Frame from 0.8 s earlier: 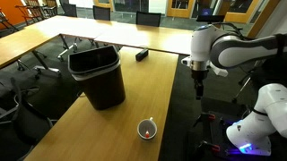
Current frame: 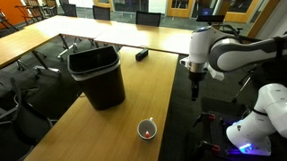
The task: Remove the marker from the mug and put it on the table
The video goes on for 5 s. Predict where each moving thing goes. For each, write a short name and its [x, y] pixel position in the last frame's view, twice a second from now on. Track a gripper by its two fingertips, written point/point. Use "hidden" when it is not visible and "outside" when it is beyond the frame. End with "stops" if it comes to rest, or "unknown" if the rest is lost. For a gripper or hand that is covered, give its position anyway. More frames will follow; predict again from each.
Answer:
marker with red cap: [147, 134] [147, 134] [147, 134] [147, 134] [147, 134] [147, 133] [147, 130] [143, 114] hidden hidden [137, 112]
gripper: [193, 90]/[193, 100] [176, 108]/[169, 118] [159, 116]/[148, 123] [154, 125]/[144, 128] [151, 130]/[142, 133] [148, 133]/[145, 133] [147, 130]/[144, 130] [143, 113]/[140, 114] [143, 104]/[141, 104] [139, 108]/[136, 108] [140, 107]/[131, 106]

